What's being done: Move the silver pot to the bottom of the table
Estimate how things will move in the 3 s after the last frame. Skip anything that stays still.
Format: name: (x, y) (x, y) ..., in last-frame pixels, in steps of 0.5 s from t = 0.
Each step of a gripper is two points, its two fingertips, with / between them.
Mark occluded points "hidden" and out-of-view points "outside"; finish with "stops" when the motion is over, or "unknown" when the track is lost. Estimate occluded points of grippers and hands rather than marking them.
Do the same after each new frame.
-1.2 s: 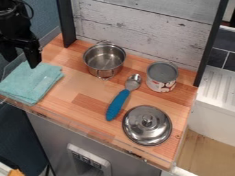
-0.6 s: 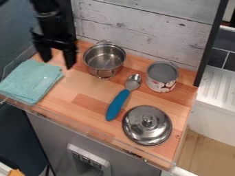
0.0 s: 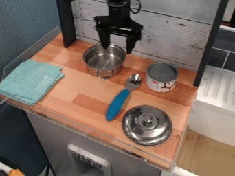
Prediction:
silver pot: (105, 61) (105, 61) (103, 61) (99, 60) (87, 72) (73, 90) (67, 96)
black gripper: (105, 48)/(129, 54) (112, 61)/(135, 67) (115, 65)/(128, 69) (113, 62)/(119, 65) (101, 73)/(106, 76) (88, 95)/(93, 98) (83, 104)/(89, 108)

